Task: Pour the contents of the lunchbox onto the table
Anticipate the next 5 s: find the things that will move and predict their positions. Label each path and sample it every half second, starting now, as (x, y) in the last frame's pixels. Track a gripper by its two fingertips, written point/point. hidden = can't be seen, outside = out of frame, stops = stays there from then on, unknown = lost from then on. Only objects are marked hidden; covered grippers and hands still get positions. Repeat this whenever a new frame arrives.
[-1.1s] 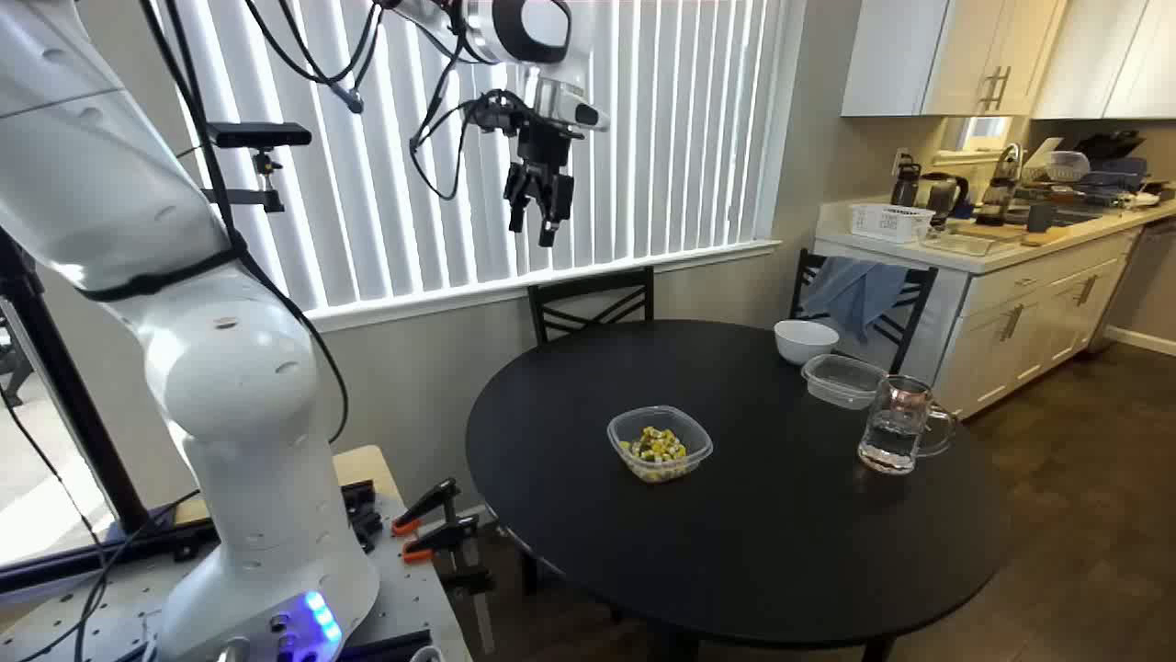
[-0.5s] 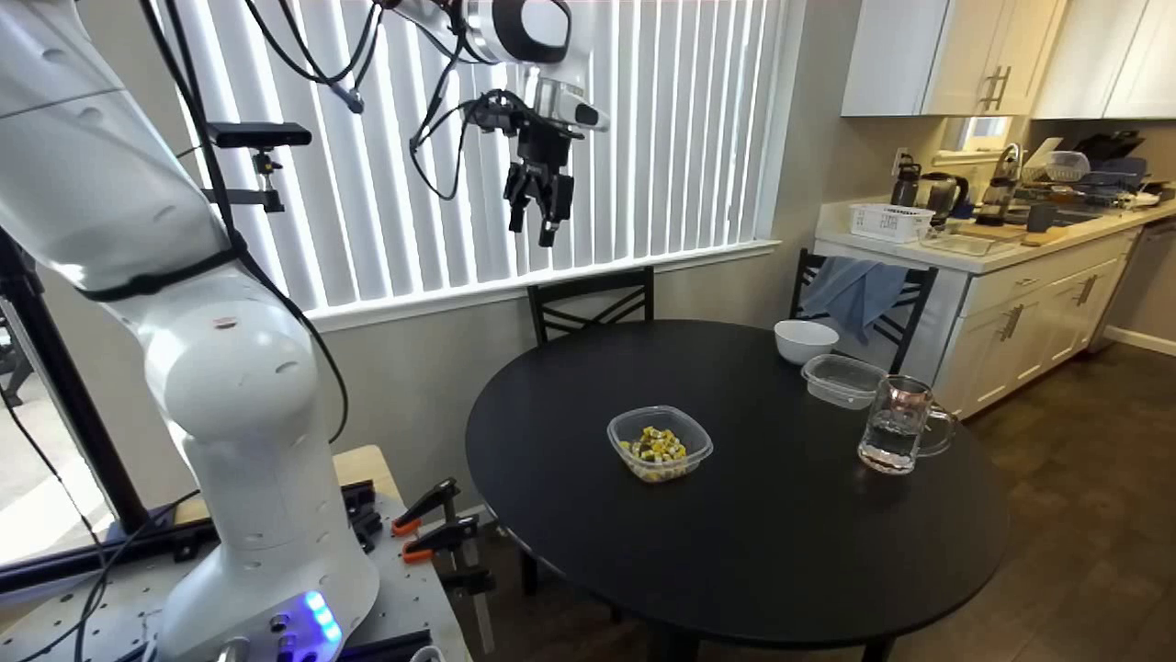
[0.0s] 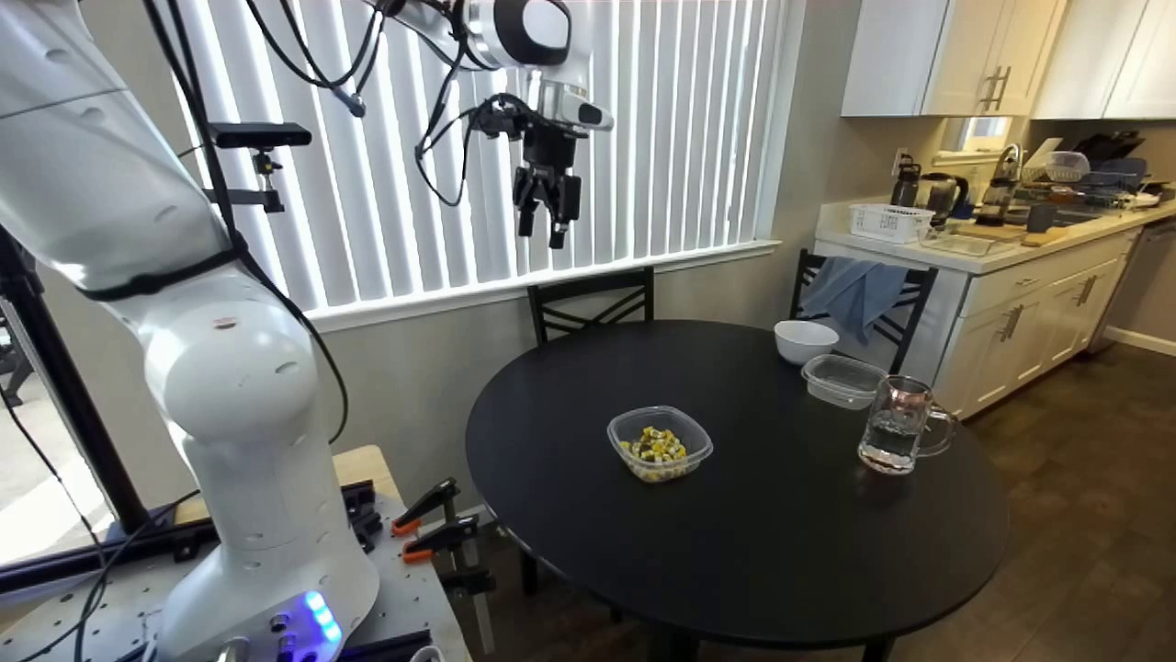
clear plastic lunchbox: (660, 443) (660, 443) (660, 443) (660, 443) (660, 443) (660, 443) (660, 443) (666, 414) (671, 384) (679, 359) (694, 352)
yellow wrapped candies: (656, 451) (656, 451) (656, 451) (656, 451) (656, 451) (656, 451) (656, 451) (664, 422) (672, 394) (681, 370) (696, 363)
gripper: (555, 248)/(528, 238) (572, 329)/(551, 316) (591, 377)/(571, 365) (625, 425)/(607, 414) (653, 401)/(636, 390) (648, 420)/(634, 410) (651, 425)/(642, 419) (644, 424)/(642, 423) (655, 402)/(653, 401) (670, 329)/(670, 328) (686, 323)/(686, 321)

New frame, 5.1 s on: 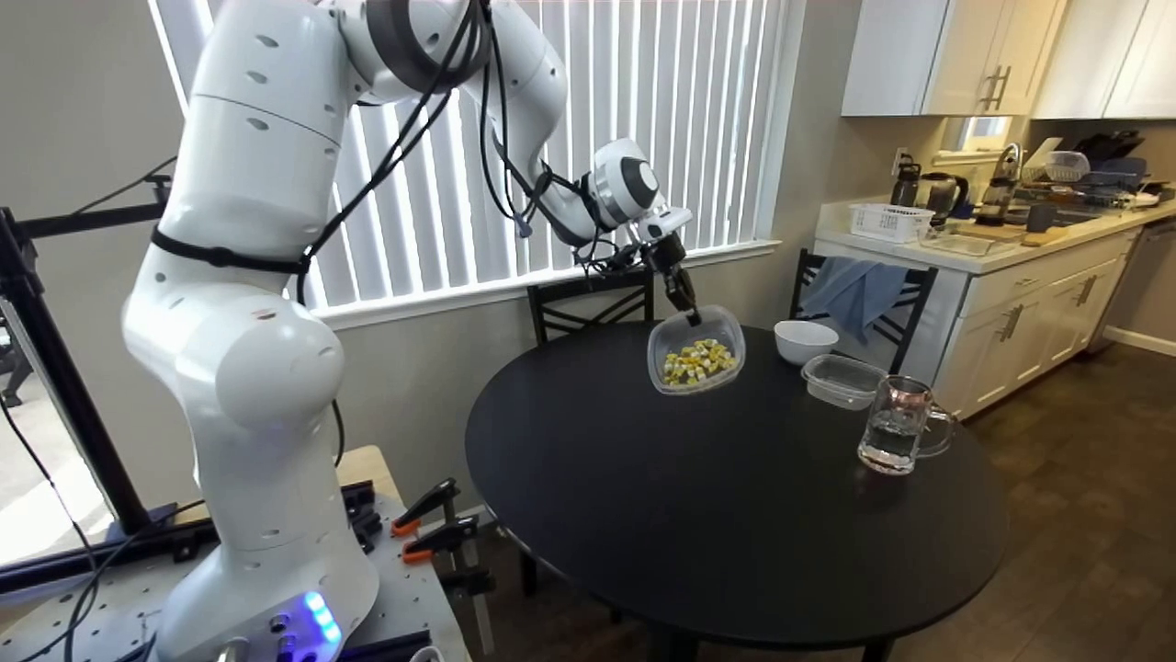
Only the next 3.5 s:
clear plastic lunchbox: (696, 351) (767, 362) (771, 366) (773, 369) (817, 360) (832, 338) (836, 323) (836, 313)
yellow wrapped candies: (698, 362) (769, 376) (772, 382) (773, 386) (817, 381) (813, 383) (789, 415) (763, 456)
gripper: (698, 324)/(699, 322) (770, 334)/(770, 332) (771, 338)/(772, 337) (772, 340)/(773, 339) (823, 334)/(824, 332) (817, 300)/(818, 298) (826, 291)/(826, 288) (816, 286)/(816, 283)

